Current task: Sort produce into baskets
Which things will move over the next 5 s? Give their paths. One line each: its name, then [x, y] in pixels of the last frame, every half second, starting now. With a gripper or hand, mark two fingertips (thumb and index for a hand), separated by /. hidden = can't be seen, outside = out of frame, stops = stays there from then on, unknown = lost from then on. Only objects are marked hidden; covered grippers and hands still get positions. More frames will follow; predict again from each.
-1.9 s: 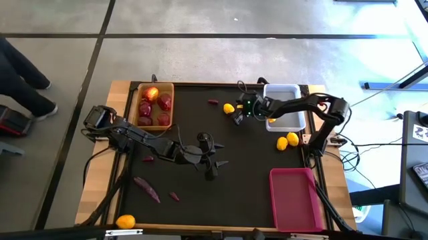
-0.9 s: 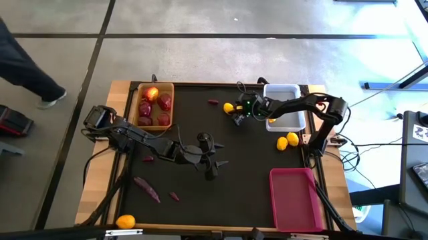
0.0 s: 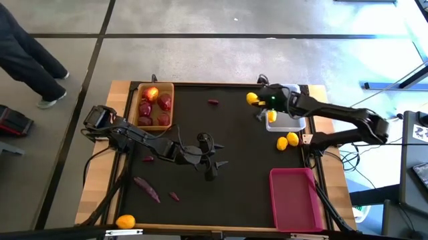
yellow lemon: [253, 99] [269, 100] [275, 102] [275, 105] [273, 106] stops
right gripper: [257, 95]/[252, 104] [273, 96]/[268, 105] [279, 98]/[274, 106] [279, 101]/[274, 109] [281, 99]/[274, 110] [283, 98]/[275, 111] [285, 108]/[279, 122] [282, 123]/[279, 138] [281, 132]/[279, 147] [282, 135]/[280, 150] [282, 136]/[281, 149]

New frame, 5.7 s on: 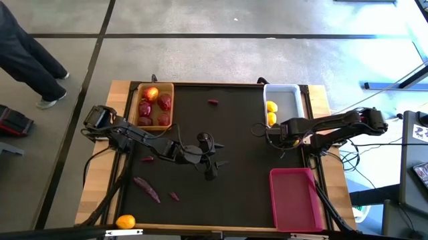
right gripper: [282, 138]/[282, 149] [279, 125]/[277, 135] [276, 111]/[273, 121] [276, 95]/[270, 104] [276, 93]/[269, 102] [276, 93]/[268, 103] [278, 92]/[268, 104] [282, 97]/[273, 110] [283, 110]/[277, 125] [285, 121]/[281, 136] [287, 128]/[284, 145]

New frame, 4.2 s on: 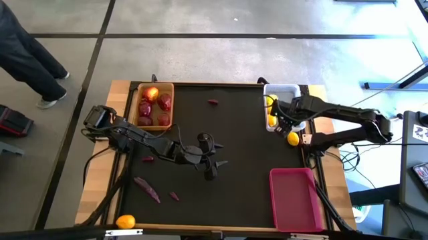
right gripper: [284, 115]/[279, 131] [286, 125]/[283, 140] [288, 130]/[285, 148] [288, 131]/[284, 149] [289, 133]/[282, 153] [291, 135]/[282, 155] [294, 135]/[288, 149] [294, 135]/[291, 145] [288, 124]/[286, 134] [283, 103]/[279, 113] [285, 93]/[279, 102]

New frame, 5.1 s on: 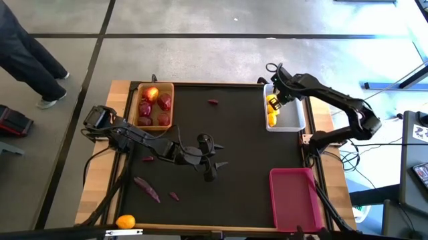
small purple sweet potato: [174, 196] [174, 196] [174, 196] [174, 196] [174, 196] hidden hidden hidden hidden [205, 169] [208, 165]
left gripper: [225, 147]/[229, 163] [224, 147]/[228, 163] [216, 154]/[220, 169] [204, 166]/[207, 179] [192, 176]/[194, 188] [186, 184]/[183, 193] [179, 192]/[172, 198] [185, 186]/[179, 191] [194, 177]/[191, 182] [203, 168]/[202, 173] [208, 162]/[207, 167]
right gripper: [285, 91]/[279, 99] [284, 96]/[278, 104] [282, 98]/[276, 108] [279, 99]/[272, 112] [276, 102]/[269, 117] [272, 112]/[266, 127] [267, 121]/[263, 136] [260, 128]/[258, 143] [253, 134]/[253, 149] [246, 140]/[247, 155] [237, 145]/[238, 156]

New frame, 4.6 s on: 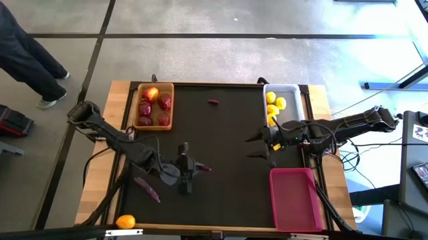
small purple sweet potato: [205, 169] [209, 164] [213, 159] [219, 156] [233, 160] [247, 165] [274, 179] hidden hidden hidden hidden
left gripper: [205, 166]/[205, 171] [209, 161]/[208, 166] [212, 156]/[211, 161] [214, 153]/[214, 158] [213, 154]/[214, 163] stops
right gripper: [245, 141]/[246, 156] [235, 145]/[236, 156] [225, 149]/[226, 157] [220, 154]/[220, 158] [233, 158]/[234, 163] [246, 162]/[247, 167] [271, 178]/[275, 181] [289, 177]/[293, 180] [292, 175]/[297, 179] [291, 172]/[297, 181] [278, 166]/[279, 177]

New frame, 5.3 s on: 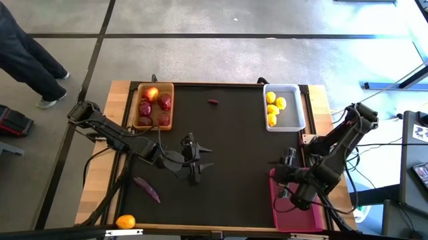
left gripper: [213, 151]/[214, 164] [211, 151]/[211, 165] [209, 149]/[211, 162] [209, 143]/[212, 155] [209, 137]/[213, 149] [209, 132]/[213, 143] [209, 130]/[213, 141] [209, 130]/[213, 141] [208, 133]/[212, 145] [205, 142]/[208, 152] [205, 140]/[208, 151]
right gripper: [268, 162]/[265, 174] [257, 142]/[254, 154] [243, 127]/[241, 140] [234, 113]/[233, 125] [225, 98]/[224, 111] [221, 95]/[219, 107] [216, 97]/[214, 107] stops
human hand: outside outside outside outside outside [245, 235]/[243, 225] [237, 229]/[237, 221] [239, 235]/[235, 226] [234, 239]/[235, 233] outside [236, 237]/[235, 227]

